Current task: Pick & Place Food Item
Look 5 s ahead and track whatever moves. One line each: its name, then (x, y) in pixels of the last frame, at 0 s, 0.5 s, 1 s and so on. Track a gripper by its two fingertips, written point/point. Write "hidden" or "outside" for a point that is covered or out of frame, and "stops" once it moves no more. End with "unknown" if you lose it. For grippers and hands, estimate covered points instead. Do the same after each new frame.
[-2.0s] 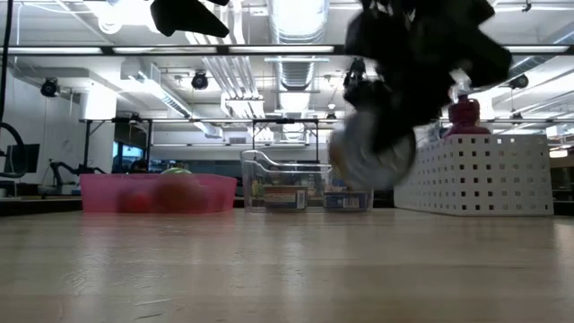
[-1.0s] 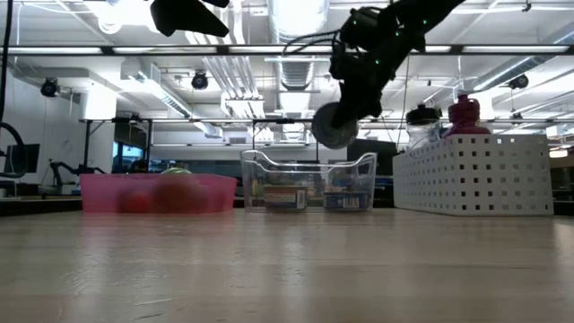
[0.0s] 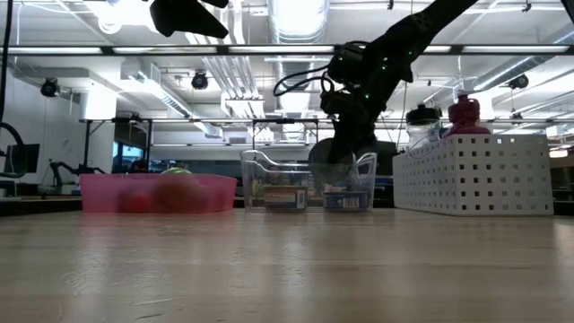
silver tin can: (332, 161) (335, 167) (337, 168) (338, 169) (338, 170) (338, 170) (338, 170) (338, 170) (341, 177) (343, 183) (342, 185)
robot's right gripper: (330, 163)/(334, 165) (334, 168)/(337, 171) (336, 170)/(339, 174) (333, 164)/(338, 169) (334, 159)/(339, 165) (334, 137)/(339, 144) (328, 131)/(331, 138) (327, 135)/(332, 142) (330, 141)/(335, 147) (332, 145)/(337, 150) (332, 162)/(338, 165)

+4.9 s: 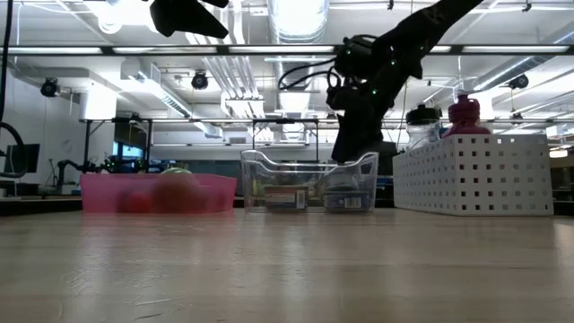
bunch of red grapes with leaf: hidden hidden hidden hidden hidden hidden hidden hidden (546, 134) (414, 84) (356, 58)
robot's left gripper: (228, 20)/outside (228, 19)/outside (228, 20)/outside (228, 21)/outside (228, 20)/outside (228, 19)/outside (228, 20)/outside (228, 19)/outside (228, 19)/outside (235, 10)/outside outside
robot's right gripper: (334, 157)/(339, 162) (327, 157)/(334, 161) (354, 110)/(355, 114) (470, 49)/(451, 66) outside outside outside outside outside (424, 16)/(424, 16) (358, 18)/(358, 18)

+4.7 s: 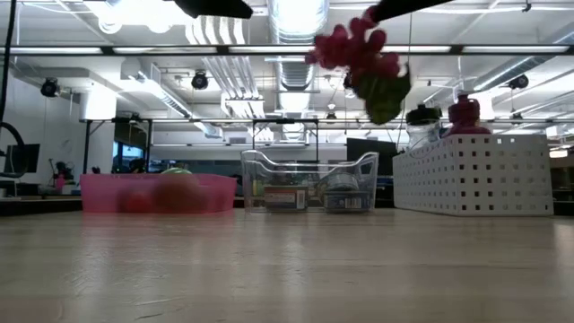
bunch of red grapes with leaf: (361, 64) (352, 54) (343, 44) (338, 40) (338, 41) (340, 40) (340, 43) (343, 45) (339, 46) (339, 43) (340, 40)
robot's left gripper: outside (291, 14)/outside (307, 26)/(311, 9) (317, 26)/(319, 19) (318, 25)/(318, 25) (317, 26)/(318, 24) (315, 28)/(316, 23) (305, 27)/(304, 23) (301, 36)/(298, 31) (303, 34)/(301, 27) (315, 29)/(315, 25)
robot's right gripper: (378, 17)/(378, 17) (356, 12)/(356, 12) (353, 6)/(353, 6) outside outside outside (352, 2)/(352, 2) outside outside outside outside

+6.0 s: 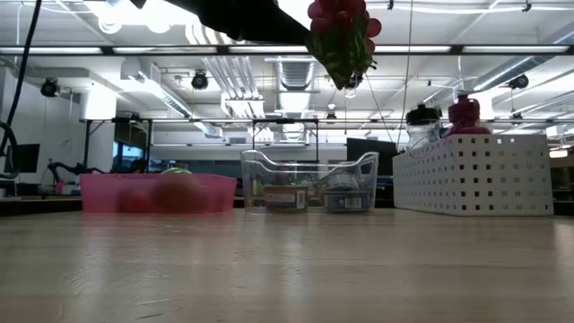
bunch of red grapes with leaf: (343, 34) (332, 79) (318, 87) (247, 114) (236, 128) (226, 142) (219, 156) (218, 170) (216, 185) stops
robot's left gripper: (315, 25)/(315, 25) (314, 22)/(314, 22) (301, 40)/(301, 40) (240, 69)/(240, 69) (212, 87)/(212, 87) (199, 116)/(199, 116) (205, 121)/(205, 121) (199, 130)/(200, 130) (194, 130)/(202, 131) (214, 78)/(215, 78) (196, 9)/(196, 9)

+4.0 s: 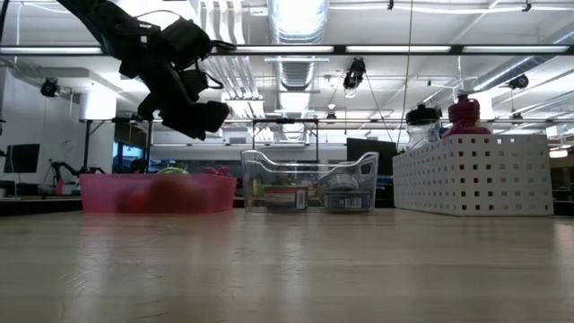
robot's left gripper: (194, 130)/(202, 131) (214, 78)/(215, 78) (196, 9)/(196, 9) outside outside (132, 6)/(132, 5) (132, 18)/(132, 18) (130, 29)/(129, 28) (130, 44)/(130, 44) (130, 71)/(130, 71) (130, 71)/(130, 71)
robot's right gripper: outside outside outside outside outside outside outside outside (488, 44)/(487, 45) (486, 66)/(485, 66) (485, 78)/(485, 78)

